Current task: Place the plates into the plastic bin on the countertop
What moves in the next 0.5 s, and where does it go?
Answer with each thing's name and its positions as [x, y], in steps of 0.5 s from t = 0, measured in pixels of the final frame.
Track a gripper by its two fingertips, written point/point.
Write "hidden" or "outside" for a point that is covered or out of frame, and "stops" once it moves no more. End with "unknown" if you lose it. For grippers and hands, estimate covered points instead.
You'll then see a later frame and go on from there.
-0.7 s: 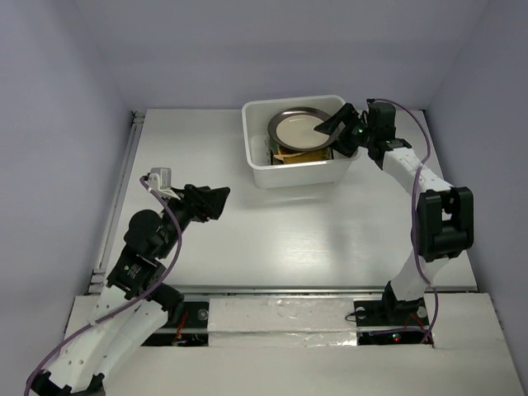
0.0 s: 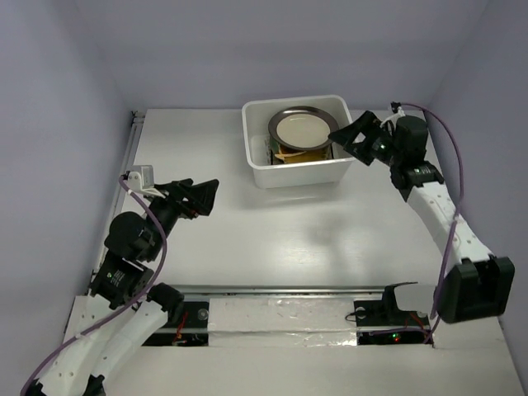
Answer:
robot's left gripper: [192, 179]/[217, 179] [180, 182]/[209, 183]
robot's right gripper: [329, 136]/[343, 147] [399, 151]/[400, 151]

